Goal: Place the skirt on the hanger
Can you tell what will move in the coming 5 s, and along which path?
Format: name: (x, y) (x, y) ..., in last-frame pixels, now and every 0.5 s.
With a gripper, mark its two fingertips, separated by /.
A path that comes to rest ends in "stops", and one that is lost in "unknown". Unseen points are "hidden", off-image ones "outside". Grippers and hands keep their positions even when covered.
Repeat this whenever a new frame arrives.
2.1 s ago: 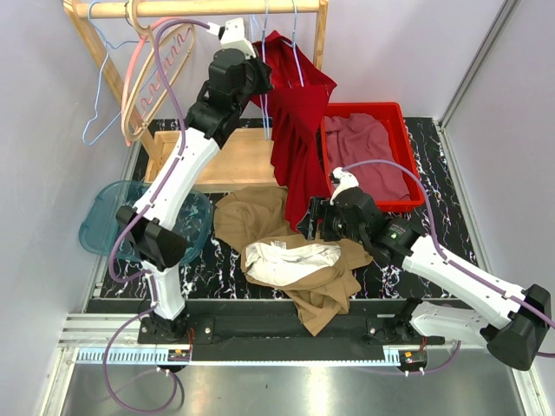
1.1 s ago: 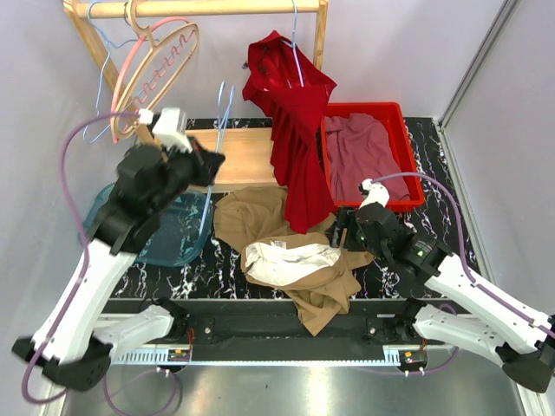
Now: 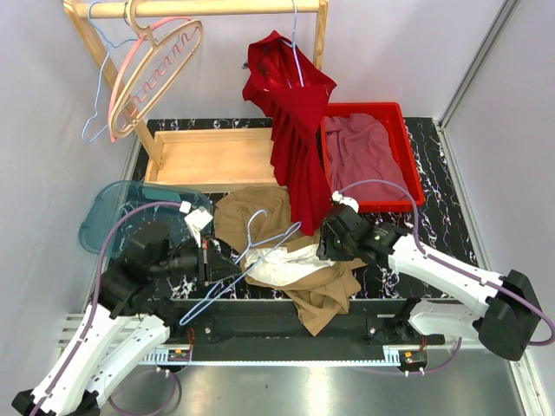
light blue wire hanger: (245, 262) (238, 266) (243, 277) (251, 274) (260, 275) (269, 278) (277, 282) (278, 284) (281, 284) (288, 278) (291, 275)
robot's left gripper: (242, 269)/(242, 269) (233, 275)/(233, 275) (236, 287)/(237, 287) (245, 284)/(246, 284) (254, 281)/(254, 282) (263, 288)/(263, 288) (271, 291)/(271, 291) (272, 299)/(272, 299) (276, 297)/(276, 297) (283, 287)/(283, 287) (284, 286)/(285, 286)
robot's right gripper: (319, 253)/(330, 253) (325, 251)/(325, 251) (331, 250)/(331, 250) (335, 250)/(335, 250) (336, 250)/(336, 250) (336, 250)/(336, 250) (337, 249)/(337, 249) (340, 248)/(340, 248) (341, 248)/(341, 248) (337, 250)/(337, 250) (343, 246)/(350, 247)

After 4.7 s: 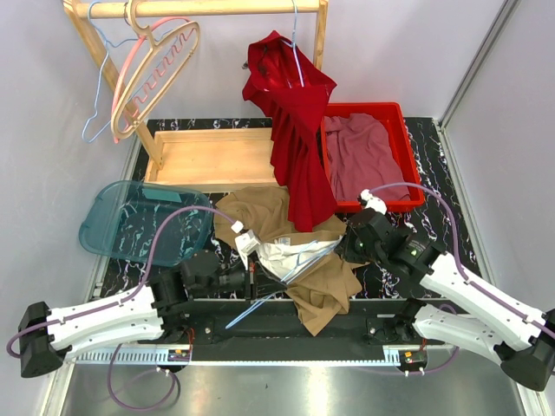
robot's right gripper: (337, 250)/(338, 250) (350, 245)/(354, 246) (354, 236)/(354, 236) (348, 232)/(348, 232) (341, 232)/(341, 232) (329, 245)/(329, 245) (358, 237)/(360, 237) (352, 229)/(352, 229) (345, 230)/(345, 230) (339, 233)/(339, 233) (327, 244)/(327, 244)

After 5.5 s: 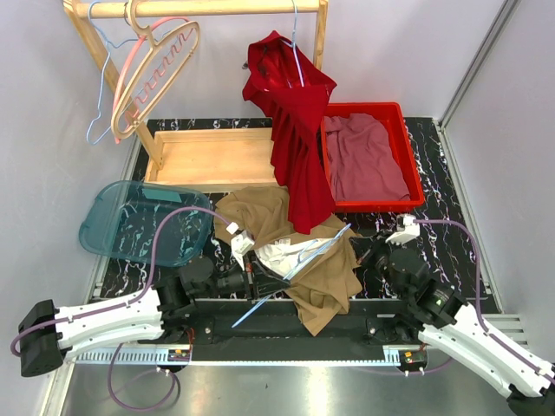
light blue wire hanger: (294, 270) (293, 272) (292, 272) (291, 271) (294, 267) (296, 262) (299, 247) (298, 254) (306, 258) (316, 257) (317, 250)
robot's left gripper: (290, 283)/(290, 284) (289, 284)/(289, 284) (289, 285)/(289, 285) (289, 285)/(289, 286) (294, 285)/(294, 285) (297, 274)/(297, 274) (293, 259)/(293, 259) (296, 263)/(296, 264) (292, 251)/(292, 252) (268, 214)/(281, 221) (268, 258)/(273, 262)
robot's right gripper: (351, 239)/(351, 239) (352, 233)/(352, 233) (346, 228)/(346, 228) (338, 228)/(338, 228) (330, 236)/(330, 236) (334, 236)/(352, 228) (305, 246)/(321, 230) (296, 245)/(306, 228) (297, 238)/(298, 237) (303, 235)/(303, 235) (305, 223)/(305, 223)

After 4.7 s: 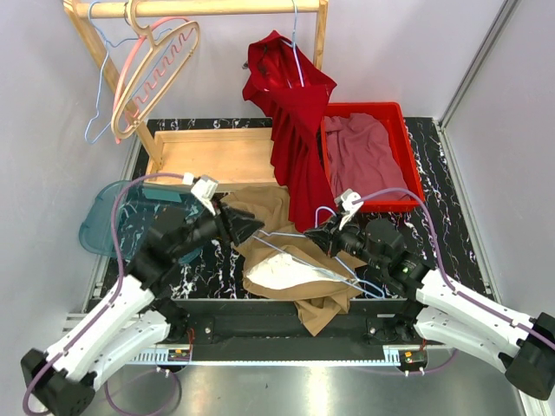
light blue wire hanger: (319, 255) (317, 247) (318, 245) (329, 250) (331, 254) stops
robot's left gripper: (256, 216)/(265, 223) (268, 268)/(273, 271) (252, 259)/(264, 261) (254, 247)/(263, 248) (261, 260)/(268, 261) (264, 261)/(272, 263) (264, 261)/(266, 261) (263, 258)/(263, 259) (263, 256)/(269, 257) (263, 255)/(265, 255) (267, 256)/(267, 256)
robot's right gripper: (307, 231)/(307, 231) (304, 220)/(304, 220) (306, 220)/(306, 220) (319, 225)/(319, 225) (318, 231)/(318, 231) stops

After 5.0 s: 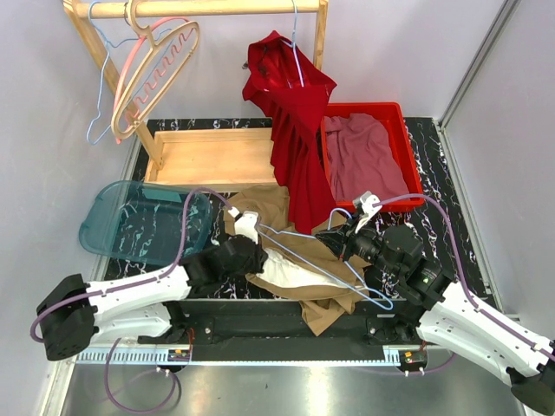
light blue wire hanger: (329, 256) (332, 258) (330, 265) (325, 266) (325, 264) (327, 261) (321, 261) (315, 259) (310, 255) (315, 245) (319, 235)
robot's left gripper: (266, 254)/(267, 254) (252, 237)/(252, 237) (248, 236)/(249, 236) (245, 238)/(246, 238) (246, 240)/(246, 240) (246, 242)/(246, 243) (247, 241)/(247, 241) (256, 243)/(256, 243) (260, 246)/(260, 246) (232, 226)/(253, 232) (217, 213)/(242, 220)
robot's right gripper: (318, 232)/(318, 232) (323, 235)/(323, 235) (317, 242)/(317, 242) (313, 242)/(313, 242) (313, 241)/(313, 241) (317, 236)/(317, 236) (306, 242)/(306, 242) (297, 235)/(297, 235) (293, 232)/(293, 232) (298, 229)/(298, 229) (307, 217)/(307, 217)

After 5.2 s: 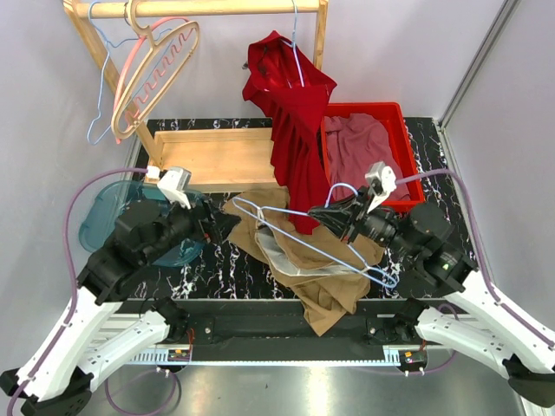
light blue wire hanger: (321, 232) (311, 220) (310, 237) (306, 251) (293, 254) (261, 229) (205, 193) (184, 129) (205, 84) (221, 76) (229, 78)
tan skirt with white lining: (305, 255) (300, 258) (304, 267) (305, 275) (301, 276) (293, 274) (256, 252) (216, 211) (233, 179) (245, 172) (246, 172)
robot's left gripper: (214, 209)/(240, 216) (187, 198)/(215, 213) (207, 210)/(232, 235) (246, 230)/(254, 264) (259, 246)/(259, 269) (250, 246)/(250, 246) (190, 213)/(190, 213) (160, 149)/(160, 149) (210, 98)/(211, 98) (223, 82)/(223, 82) (205, 92)/(239, 87)
robot's right gripper: (310, 209)/(310, 209) (294, 196)/(294, 196) (291, 219)/(291, 219) (286, 236)/(286, 236) (273, 240)/(273, 240) (268, 232)/(271, 211) (301, 205)/(319, 175) (301, 210)/(320, 184) (300, 221)/(319, 199) (301, 220)/(321, 199) (307, 214)/(331, 199)

